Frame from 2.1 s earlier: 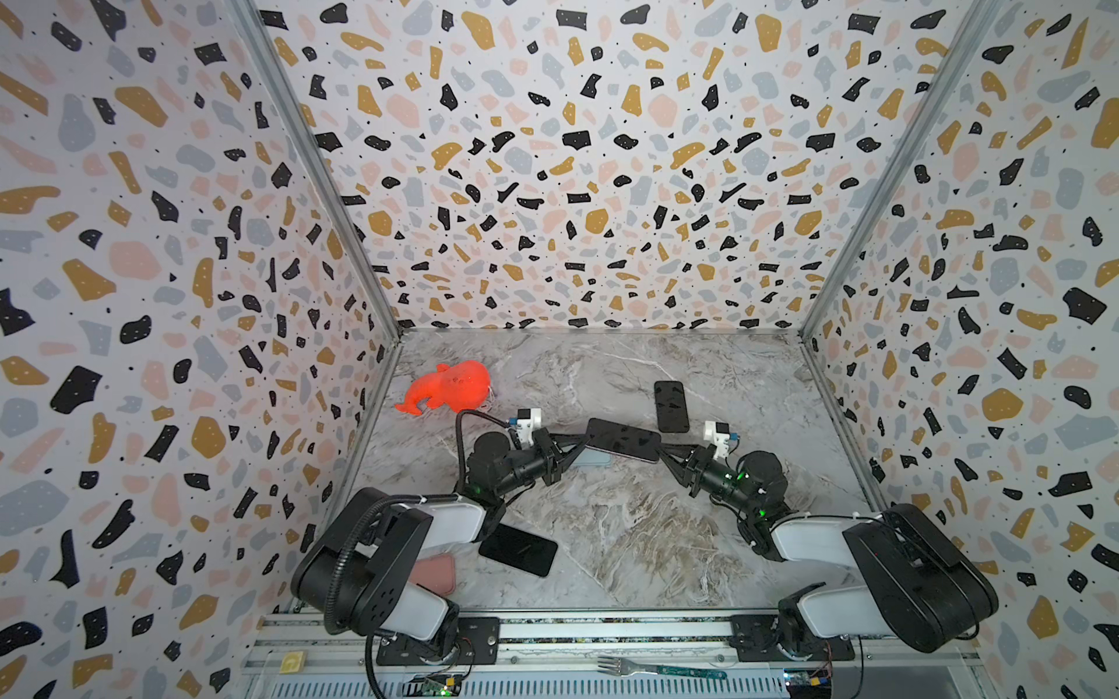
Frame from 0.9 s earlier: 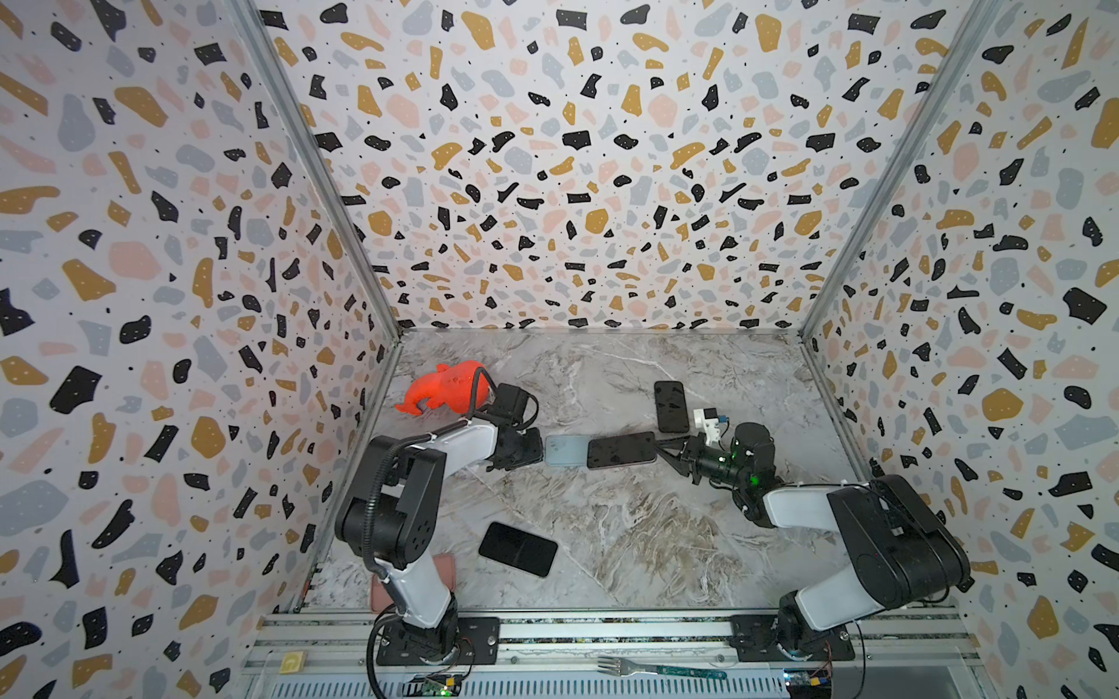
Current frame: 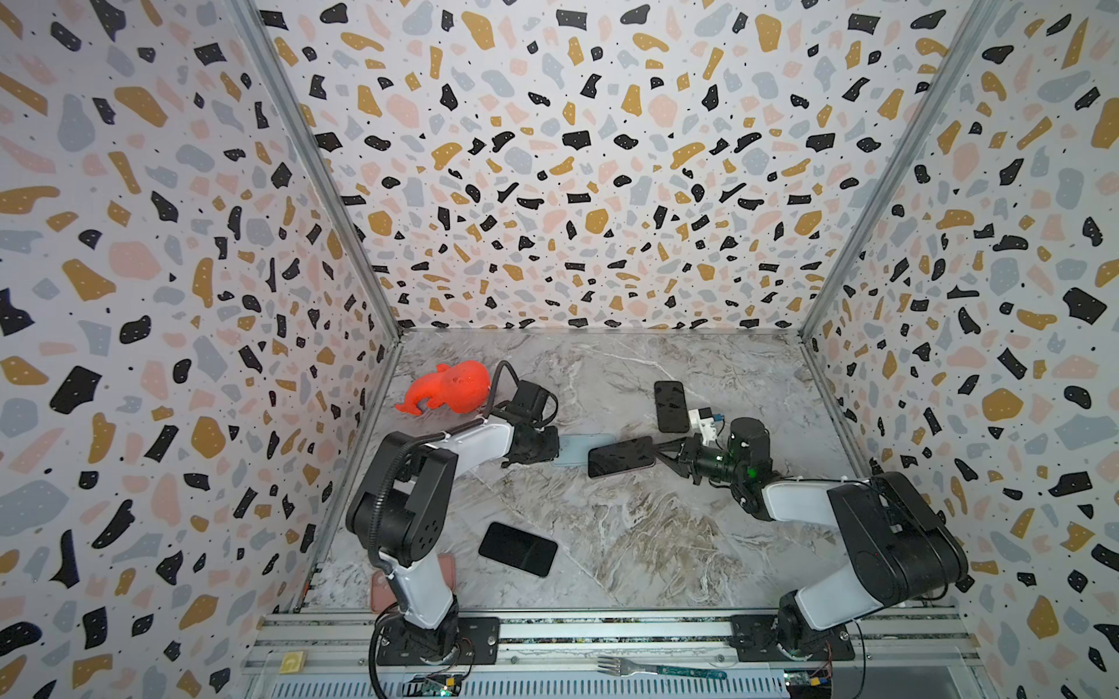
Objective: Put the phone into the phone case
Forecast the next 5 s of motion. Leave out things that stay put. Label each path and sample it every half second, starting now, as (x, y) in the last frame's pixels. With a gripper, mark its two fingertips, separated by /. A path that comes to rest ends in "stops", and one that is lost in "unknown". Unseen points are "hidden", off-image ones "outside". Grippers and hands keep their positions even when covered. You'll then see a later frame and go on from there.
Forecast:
black phone: (621, 456) (622, 456) (624, 458) (623, 474) (617, 475) (614, 472) (613, 474) (611, 474) (608, 472) (604, 470) (599, 467)
light blue phone case: (586, 451) (589, 451) (597, 471) (596, 487) (595, 487) (596, 486) (595, 485) (594, 482) stops
robot's left gripper: (546, 454)/(554, 453) (552, 454)/(553, 454) (560, 472)/(560, 472) (562, 481)/(567, 480) (554, 473)/(568, 468) (556, 474)/(572, 468) stops
robot's right gripper: (653, 448)/(653, 449) (654, 447)/(655, 448) (657, 448)/(658, 449) (654, 464)/(654, 466) (646, 465)/(647, 467) (643, 462)/(643, 464) (642, 467)/(643, 468) (641, 465)/(641, 466) (639, 460)/(640, 462) (635, 462)/(636, 463) (628, 459)/(629, 460)

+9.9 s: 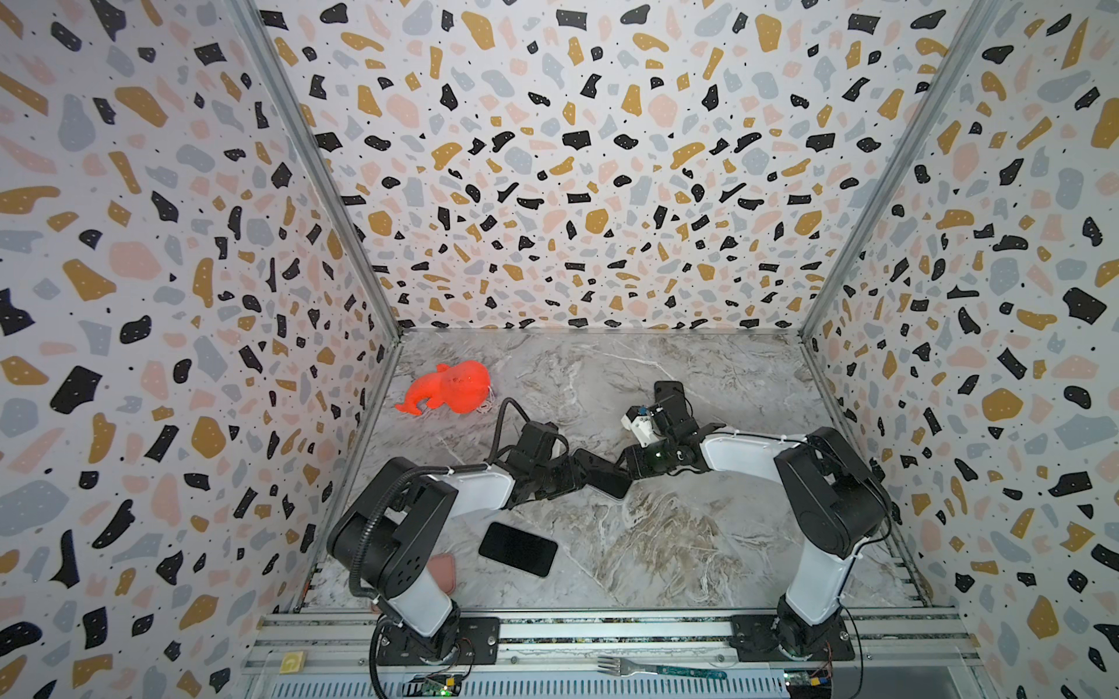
robot's left gripper: (574, 483)/(590, 478) (584, 477)/(596, 473) (588, 481)/(598, 478) (588, 500)/(600, 498) (592, 499)/(599, 498) (594, 499)/(598, 498) (597, 498)/(598, 498) (595, 498)/(597, 497) (582, 508)/(590, 506) (590, 507)/(600, 504) (591, 508)/(601, 505)
robot's right gripper: (613, 469)/(625, 467) (616, 491)/(627, 490) (619, 496)/(631, 496) stops

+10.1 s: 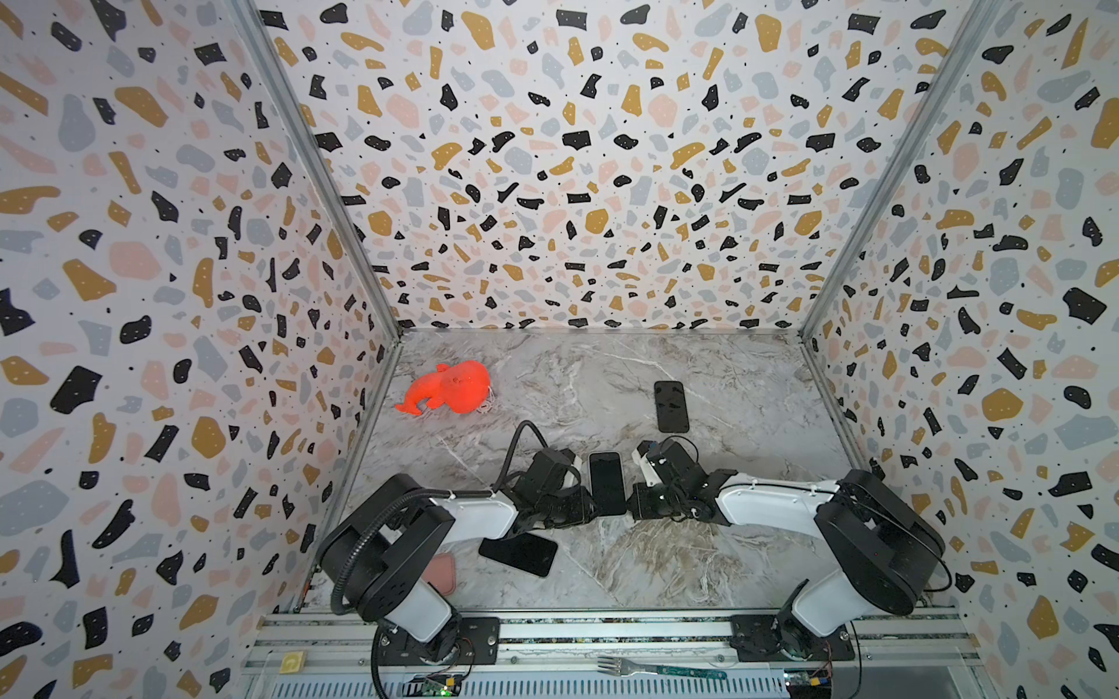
black phone: (607, 484) (607, 484) (607, 484) (607, 484) (607, 484) (607, 484) (607, 484) (607, 484) (607, 484) (609, 480) (616, 457)
light blue phone case: (607, 484) (607, 484) (607, 484) (607, 484) (607, 484) (607, 484) (607, 484) (607, 484) (607, 484) (609, 481) (616, 458)
robot's left gripper: (592, 514)/(602, 512) (591, 513)/(601, 511) (575, 494)/(605, 492) (587, 484)/(622, 487) (592, 485)/(627, 487) (596, 487)/(630, 487) (588, 488)/(623, 486) (589, 488)/(629, 485) (591, 492)/(624, 490) (592, 489)/(623, 488) (608, 454)/(637, 456)
robot's right gripper: (625, 505)/(625, 505) (623, 505)/(627, 505) (624, 485)/(639, 482) (658, 480)/(681, 477) (661, 485)/(695, 481) (663, 487)/(697, 482) (663, 488)/(697, 483) (662, 490)/(695, 485) (662, 490)/(695, 486) (662, 490)/(696, 486) (672, 483)/(708, 480)

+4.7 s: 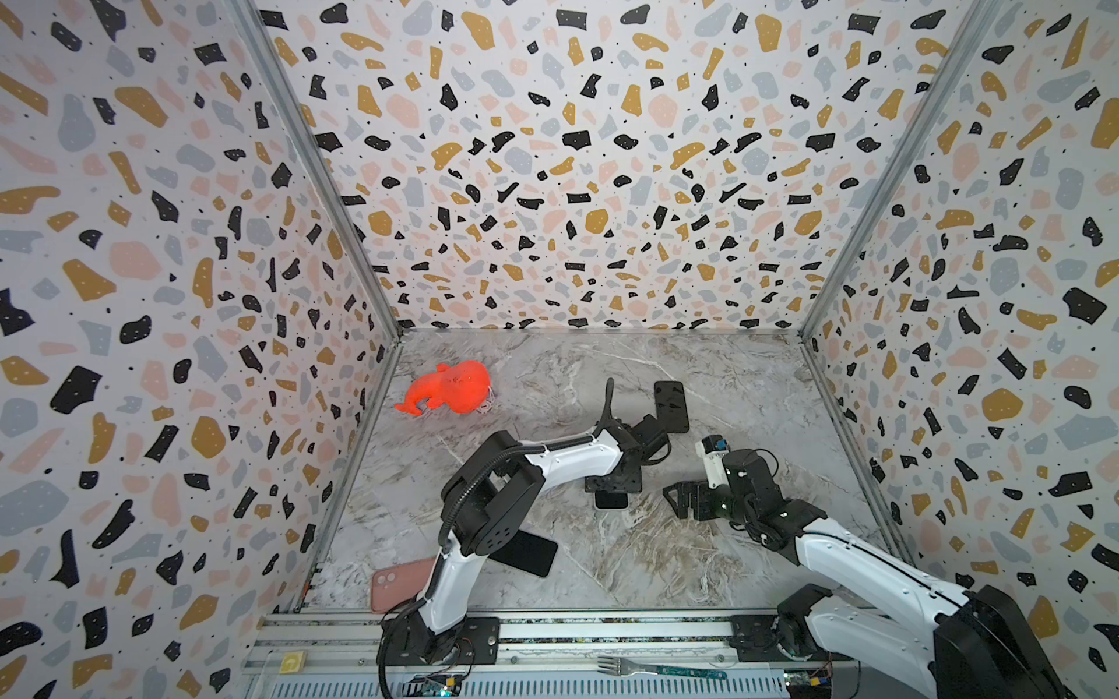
black phone: (610, 477) (621, 444) (627, 418) (631, 411) (636, 409) stops
light blue phone case: (610, 479) (621, 444) (627, 419) (631, 413) (636, 410) stops
robot's left gripper: (596, 482)/(626, 483) (618, 431)/(647, 433) (612, 422)/(639, 423) (622, 416)/(649, 415) (626, 413)/(653, 413) (627, 410)/(654, 409) (626, 409)/(656, 409) (616, 403)/(651, 403) (580, 405)/(619, 404) (517, 429)/(557, 424) (481, 436)/(520, 425)
robot's right gripper: (665, 490)/(699, 486) (678, 478)/(714, 476) (678, 477)/(713, 477) (676, 480)/(711, 480) (675, 483)/(709, 483) (671, 488)/(703, 486) (669, 491)/(700, 486) (670, 493)/(700, 487) (642, 513)/(669, 497) (598, 537)/(622, 508) (561, 557)/(583, 518)

